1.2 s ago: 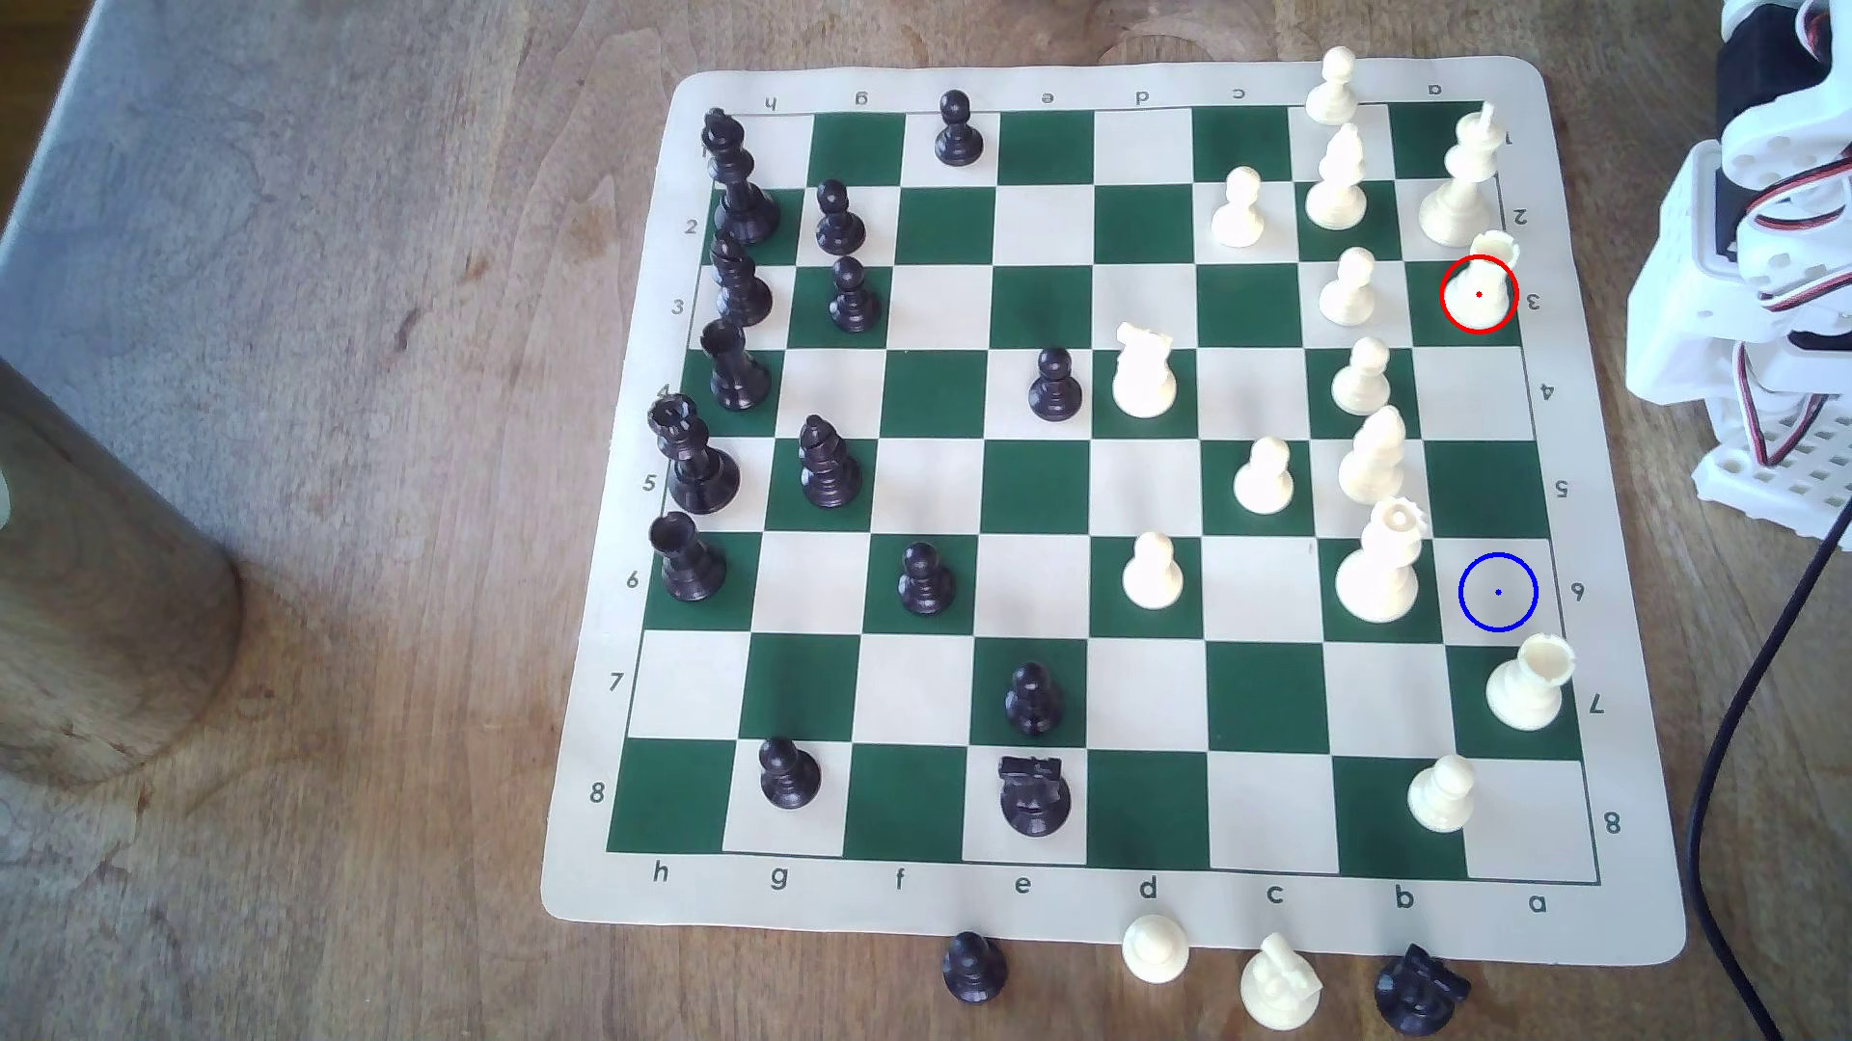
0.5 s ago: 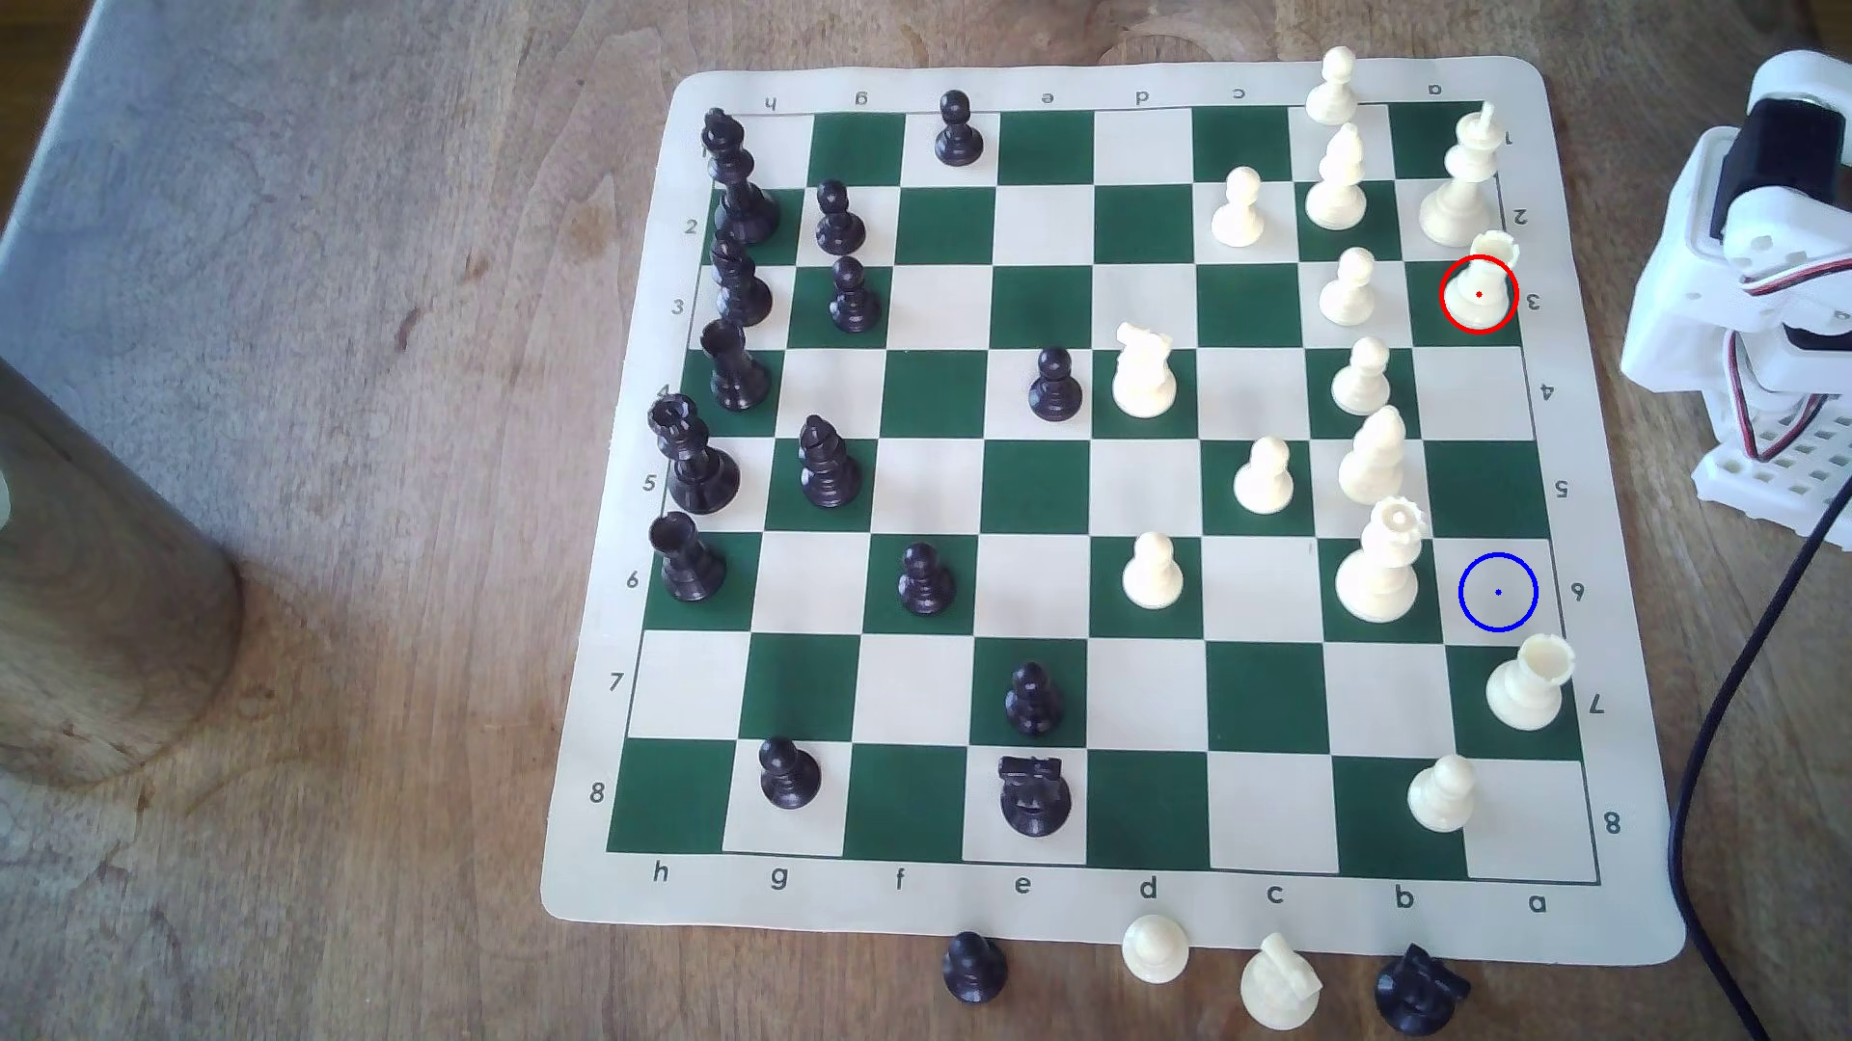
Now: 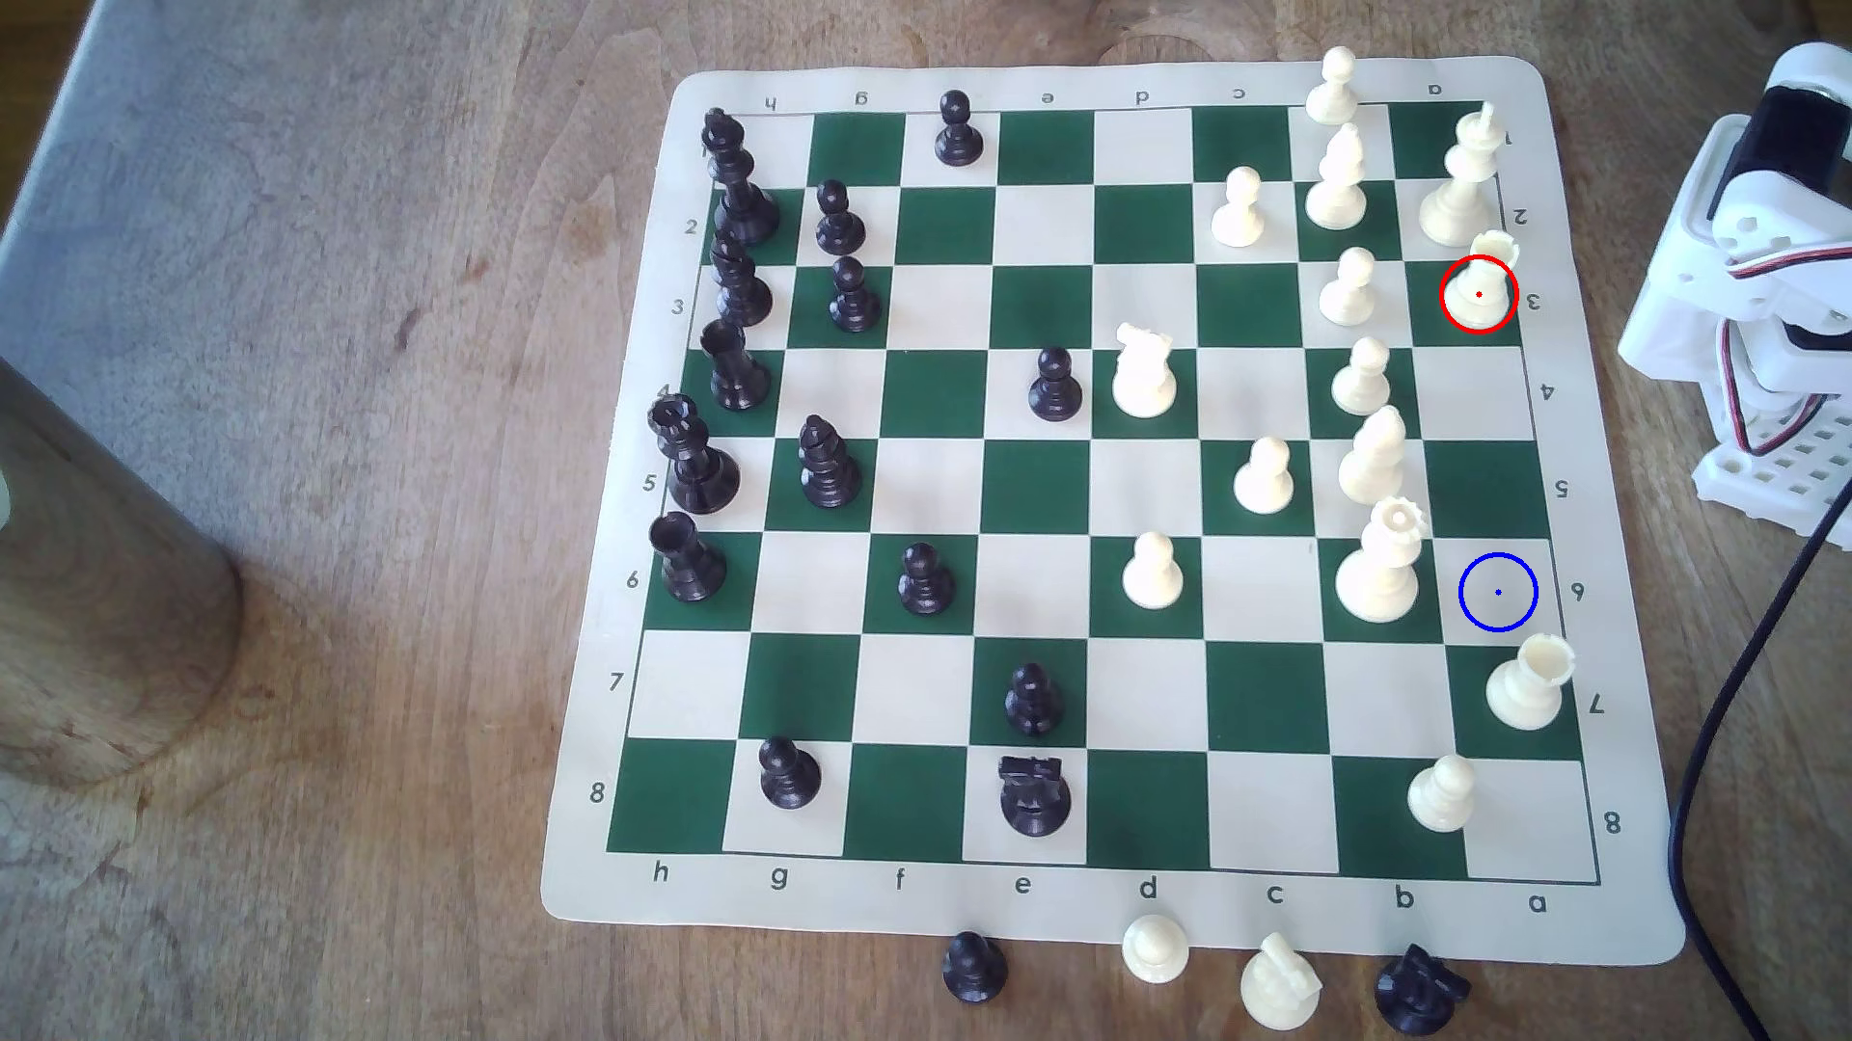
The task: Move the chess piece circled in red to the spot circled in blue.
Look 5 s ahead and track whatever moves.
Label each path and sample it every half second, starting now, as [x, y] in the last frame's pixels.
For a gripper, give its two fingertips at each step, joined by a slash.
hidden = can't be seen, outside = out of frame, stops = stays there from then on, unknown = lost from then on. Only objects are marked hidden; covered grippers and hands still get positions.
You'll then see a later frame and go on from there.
white rook: [1482, 283] [1482, 283] [1482, 283] [1482, 283] [1482, 283] [1482, 283] [1482, 283] [1486, 288] [1494, 263] [1498, 309] [1501, 420]
gripper: outside outside [1563, 31]/[1552, 41] [1568, 165]/[1527, 192] [1532, 188]/[1482, 220] [1538, 236]/[1495, 265] [1505, 250]/[1471, 276] [1503, 266]/[1486, 281] [1520, 241]/[1503, 257] [1510, 311]/[1504, 333] [1498, 438]/[1500, 463]

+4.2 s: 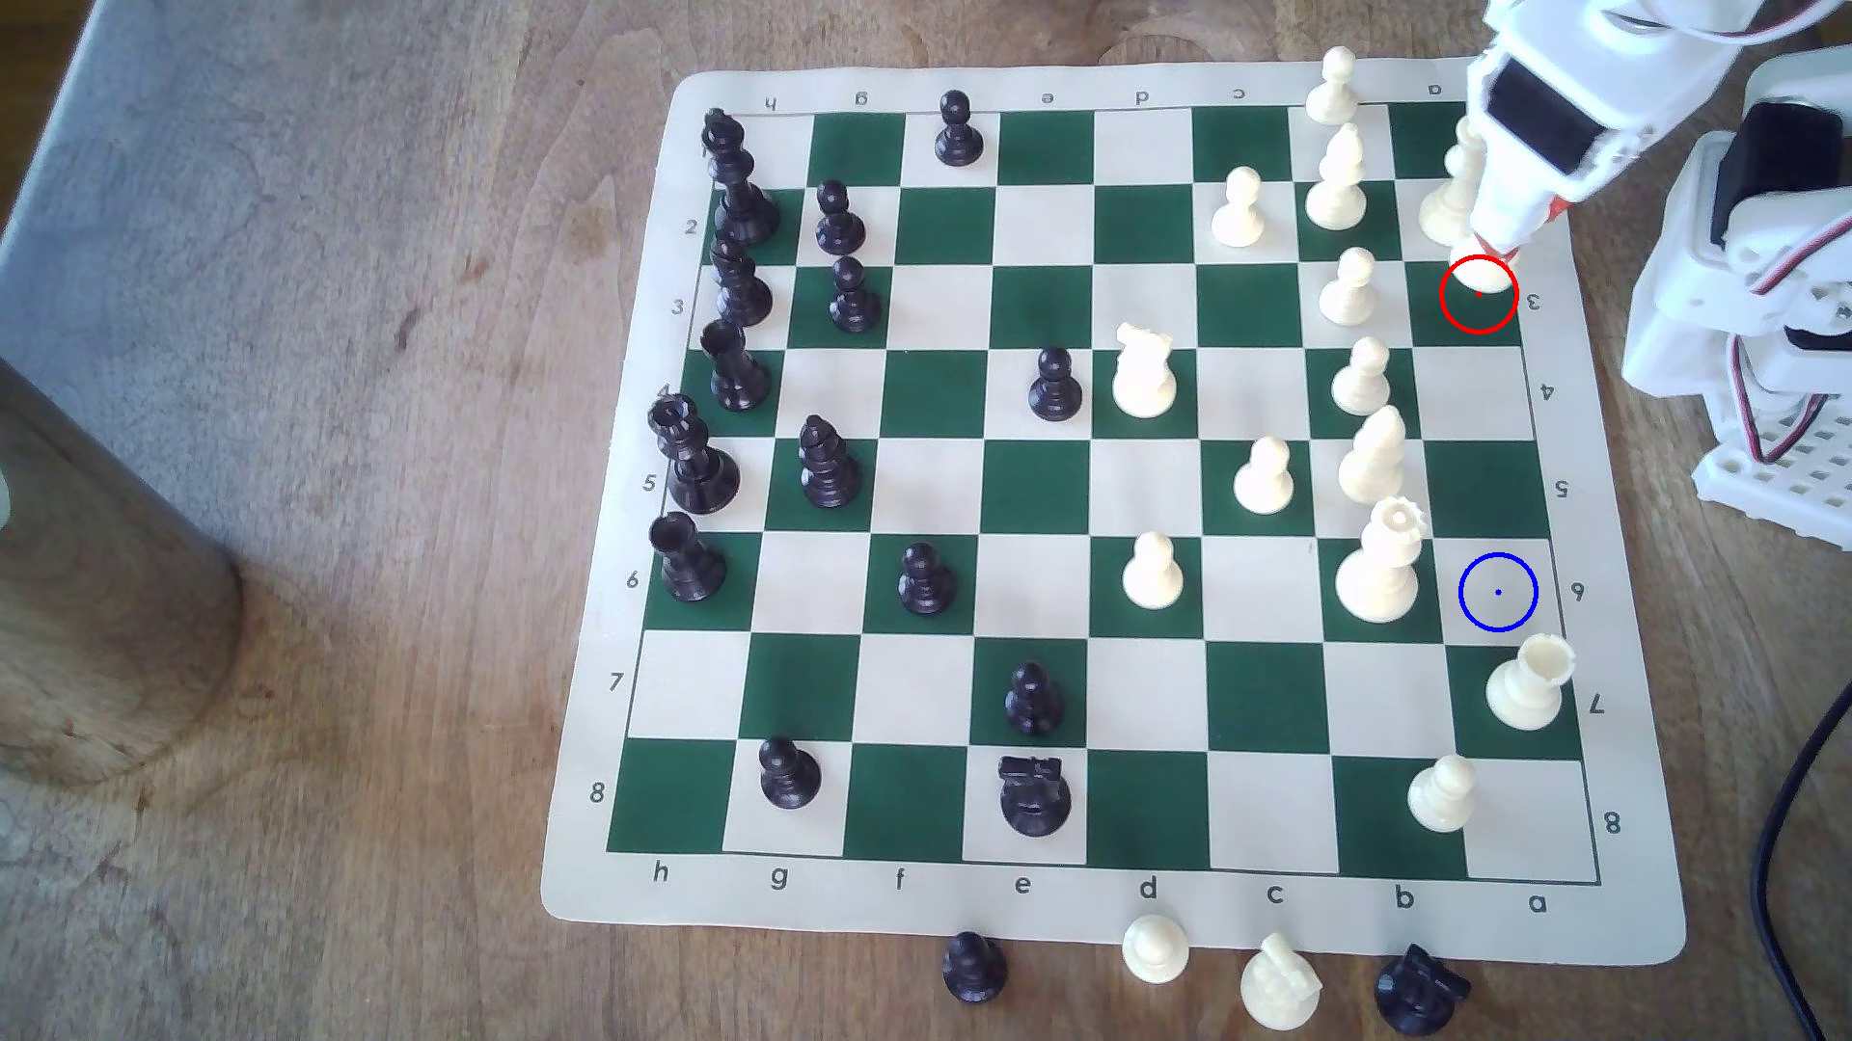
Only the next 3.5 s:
white rook: [1496, 243] [1499, 354] [1502, 465] [1505, 575] stops
gripper: [1522, 220]/[1507, 237] [1489, 366]/[1486, 389] [1506, 493]/[1511, 519] [1514, 540]/[1519, 566] [1517, 553]/[1523, 579] [1508, 520]/[1518, 599] [1536, 443]/[1544, 517] [1522, 270]/[1526, 344]

